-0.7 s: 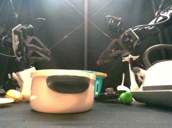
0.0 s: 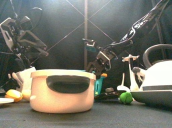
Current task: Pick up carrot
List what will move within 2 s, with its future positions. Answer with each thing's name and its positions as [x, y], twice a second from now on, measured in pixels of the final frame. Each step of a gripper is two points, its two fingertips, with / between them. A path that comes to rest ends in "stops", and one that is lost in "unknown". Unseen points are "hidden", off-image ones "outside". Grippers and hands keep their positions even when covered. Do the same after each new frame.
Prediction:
left gripper: [46, 47]/[48, 55] [44, 51]/[46, 57] [45, 51]/[46, 57] [46, 48]/[47, 55] [47, 44]/[48, 51]
right gripper: [86, 85]/[80, 81] [87, 93]/[82, 89] [85, 88]/[83, 85] [83, 72]/[82, 70] [82, 63]/[82, 61]

